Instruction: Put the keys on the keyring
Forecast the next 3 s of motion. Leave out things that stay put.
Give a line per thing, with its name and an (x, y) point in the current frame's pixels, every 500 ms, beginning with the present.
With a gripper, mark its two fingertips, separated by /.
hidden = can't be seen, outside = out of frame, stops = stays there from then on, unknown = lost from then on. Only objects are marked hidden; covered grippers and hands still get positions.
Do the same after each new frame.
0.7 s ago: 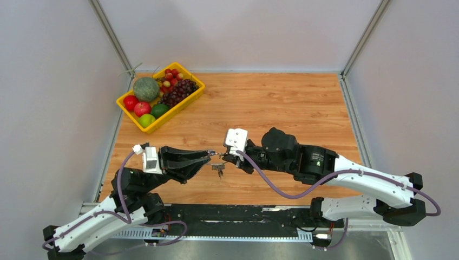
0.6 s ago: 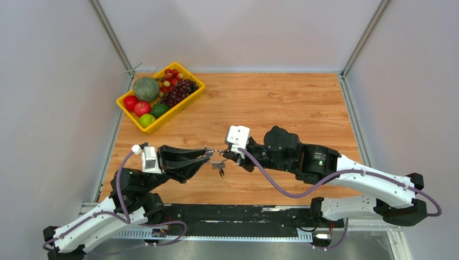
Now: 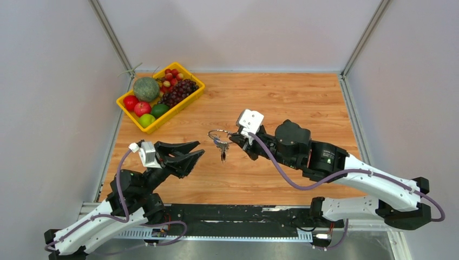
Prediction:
metal keyring with keys: (220, 141) (235, 134) (237, 156) stops
robot's left gripper: (199, 142)/(204, 149) (192, 140)/(200, 144) (188, 141)/(198, 144) (188, 141)/(201, 145) (188, 140)/(207, 146) (190, 135)/(209, 141) (189, 130)/(209, 136)
robot's right gripper: (231, 137)/(231, 137) (243, 133)/(243, 133) (242, 144)/(243, 143) (239, 141)/(244, 138) (235, 130)/(255, 119) (247, 124)/(269, 117) (253, 122)/(276, 117)

